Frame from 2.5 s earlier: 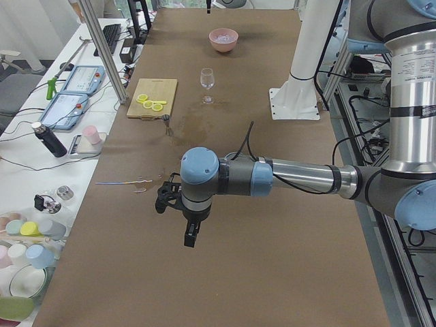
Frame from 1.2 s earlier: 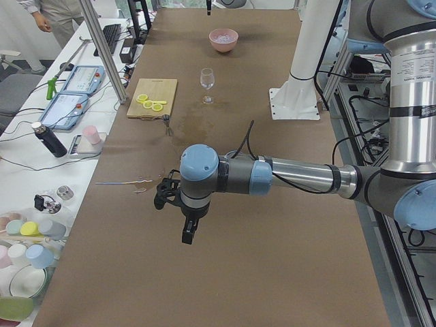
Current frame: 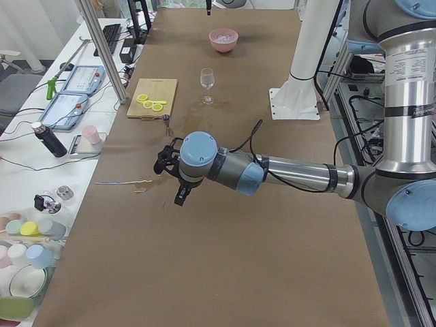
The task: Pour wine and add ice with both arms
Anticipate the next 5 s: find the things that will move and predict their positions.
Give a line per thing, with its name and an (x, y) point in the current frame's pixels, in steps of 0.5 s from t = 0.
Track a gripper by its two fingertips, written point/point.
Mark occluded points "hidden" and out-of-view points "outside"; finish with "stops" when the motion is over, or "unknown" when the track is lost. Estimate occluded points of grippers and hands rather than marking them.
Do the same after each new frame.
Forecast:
robot's left gripper: (181, 199)/(192, 177) (175, 175)/(188, 157) (167, 161)/(180, 147) (164, 145)/(178, 134) (171, 133)/(184, 123) (172, 126)/(183, 116) (169, 128)/(179, 117) (166, 128)/(176, 118) (164, 129)/(173, 119) (163, 128)/(171, 118) (160, 130)/(168, 119)

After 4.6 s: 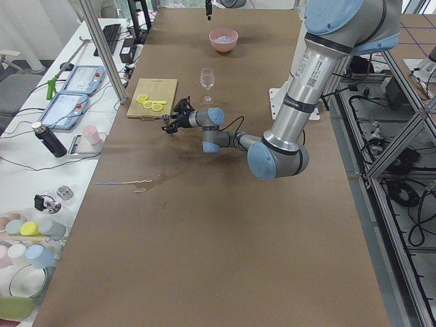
steel jigger: (168, 125) (168, 125) (168, 125) (167, 125) (167, 125) (164, 120) (166, 109) (167, 98) (171, 90) (177, 85) (185, 83)
robot's left gripper: (163, 129)/(171, 118) (159, 130)/(167, 119) (159, 130)/(166, 120) (158, 130)/(165, 121) (159, 128)/(163, 122) (161, 123)/(162, 121) (161, 115)/(163, 113) (163, 99)/(165, 96) (165, 92)/(168, 90) (173, 86)/(176, 84) (182, 81)/(185, 79)

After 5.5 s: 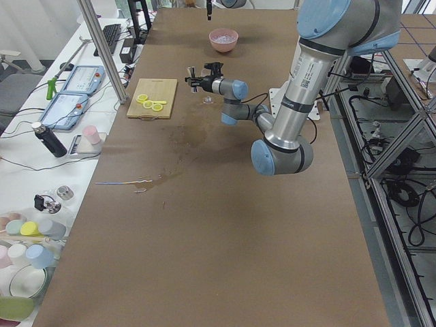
steel jigger: (193, 80) (197, 78) (201, 76) (203, 74) (204, 72) (204, 70) (203, 70) (202, 70) (202, 66) (187, 95) (171, 125)
robot's left gripper: (185, 80)/(188, 79) (187, 79)/(190, 79) (194, 77)/(197, 78) (197, 76)/(199, 77) (197, 71)/(199, 73) (197, 72)/(199, 75) (195, 72)/(197, 75) (194, 72)/(196, 75) (194, 67)/(195, 70) (182, 78)/(184, 79) (167, 118)/(169, 116)

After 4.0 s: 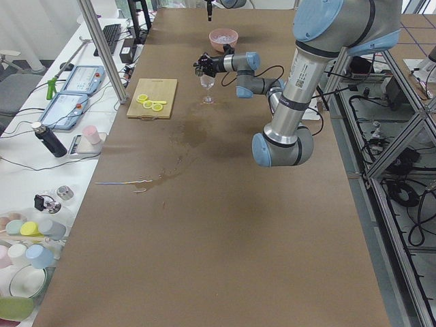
steel jigger: (202, 66) (186, 96) (171, 126) (157, 156) (148, 185) (142, 185) (143, 188) (144, 190) stops
robot's left gripper: (193, 66)/(195, 69) (181, 79)/(183, 80) (167, 119)/(169, 117) (150, 165)/(152, 162) (141, 189)/(142, 184) (136, 189)/(136, 185) (140, 194)/(140, 190) (141, 196)/(141, 192) stops

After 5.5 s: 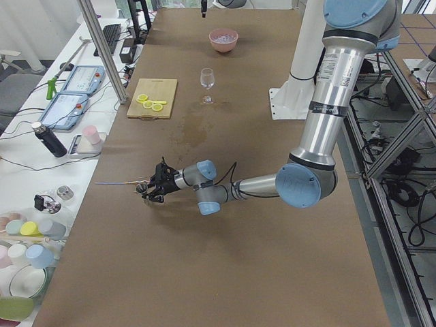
clear ice cube: (224, 39) (224, 39) (224, 39) (224, 39) (224, 39) (224, 39) (224, 39) (224, 39) (225, 38) (216, 40) (206, 42)
robot's left gripper: (144, 197)/(145, 188) (151, 202)/(154, 184) (153, 209)/(157, 189) (151, 203)/(158, 183) (166, 198)/(172, 179) (172, 201)/(176, 180) stops
robot's right gripper: (204, 18)/(203, 13) (204, 18)/(203, 13) (203, 18)/(202, 13) (202, 20)/(201, 14) (214, 25)/(212, 19) (222, 31)/(220, 25) (224, 39)/(221, 33) (224, 41)/(221, 36) (225, 40)/(224, 39) (222, 40)/(221, 38) (205, 45)/(205, 44)

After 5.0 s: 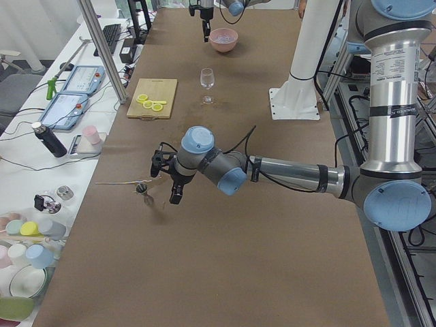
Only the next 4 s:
clear ice cube: (206, 42) (205, 56) (205, 69) (207, 81) (207, 85) stops
robot's left gripper: (172, 201)/(176, 179) (174, 200)/(177, 178) (174, 199)/(178, 178) (174, 200)/(178, 178) (173, 200)/(177, 179) (172, 211)/(180, 190) (180, 232)/(187, 209) (187, 236)/(191, 212) (192, 229)/(195, 205)
robot's right gripper: (205, 45)/(205, 43) (203, 62)/(204, 60) (203, 68)/(203, 67) (203, 70)/(204, 65) (195, 54)/(196, 48) (193, 26)/(191, 20) (201, 10)/(199, 3) (205, 8)/(205, 1) (207, 10)/(207, 3)

